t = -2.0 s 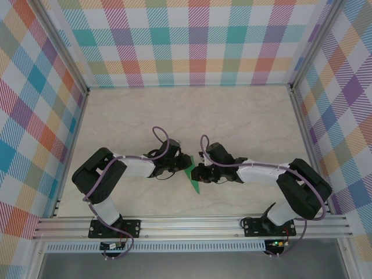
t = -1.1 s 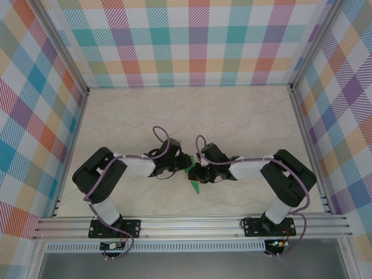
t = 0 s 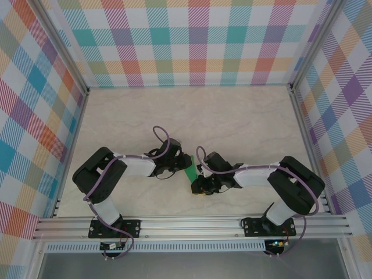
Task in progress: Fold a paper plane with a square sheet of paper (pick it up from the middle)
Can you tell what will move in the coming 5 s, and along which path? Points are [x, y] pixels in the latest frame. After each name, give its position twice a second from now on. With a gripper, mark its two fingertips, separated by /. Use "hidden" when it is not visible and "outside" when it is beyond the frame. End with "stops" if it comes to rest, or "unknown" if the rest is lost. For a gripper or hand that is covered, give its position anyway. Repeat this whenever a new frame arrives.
robot's left gripper: [187, 164]/[191, 163] [186, 164]/[190, 163] [180, 161]/[189, 160] [175, 167]/[186, 166] [171, 167]/[180, 165] [172, 168]/[179, 166] [185, 167]/[190, 165] [187, 170]/[191, 168] [186, 170]/[190, 169] [189, 172]/[193, 170] [185, 167]/[189, 166]
robot's right gripper: [191, 192]/[195, 192] [197, 189]/[203, 190] [206, 189]/[215, 190] [208, 189]/[215, 190] [191, 183]/[194, 183] [188, 185]/[189, 185] [187, 184]/[188, 185] [188, 184]/[190, 184] [190, 187]/[191, 187] stops

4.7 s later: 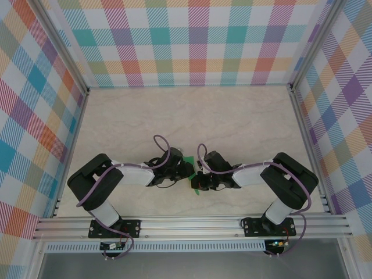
robot's left gripper: [188, 171]/[192, 170] [184, 164]/[188, 162] [184, 163]/[188, 161] [181, 156]/[185, 153] [174, 153]/[180, 150] [176, 164]/[190, 162] [184, 164]/[199, 164] [183, 166]/[189, 165] [178, 169]/[179, 169] stops
robot's right gripper: [191, 187]/[191, 187] [191, 187]/[191, 187] [191, 186]/[191, 186] [192, 185]/[192, 185] [193, 186]/[194, 186] [211, 173]/[218, 175] [218, 183]/[227, 185] [217, 185]/[226, 188] [209, 182]/[217, 184] [195, 175]/[202, 176] [190, 174]/[196, 175]

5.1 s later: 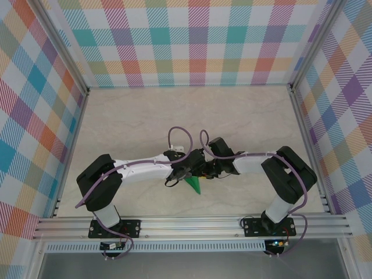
green folded paper plane: [189, 172] [189, 172] [189, 172] [189, 172] [195, 165] [199, 159] stops
robot's left gripper: [177, 170]/[178, 170] [177, 170]/[178, 170] [177, 170]/[178, 170] [177, 171]/[178, 171] [163, 169]/[171, 168] [150, 173]/[159, 170] [148, 174]/[158, 171] [145, 174]/[160, 170] [127, 163]/[148, 156] [115, 159]/[136, 152] [109, 149]/[130, 143]
robot's right gripper: [189, 174]/[195, 176] [189, 177]/[196, 178] [187, 181]/[193, 181] [191, 181]/[193, 181] [201, 168]/[202, 168] [201, 168]/[204, 167] [200, 166]/[206, 166] [230, 146]/[251, 148] [262, 146]/[283, 152] [247, 134]/[267, 134] [247, 134]/[267, 134]

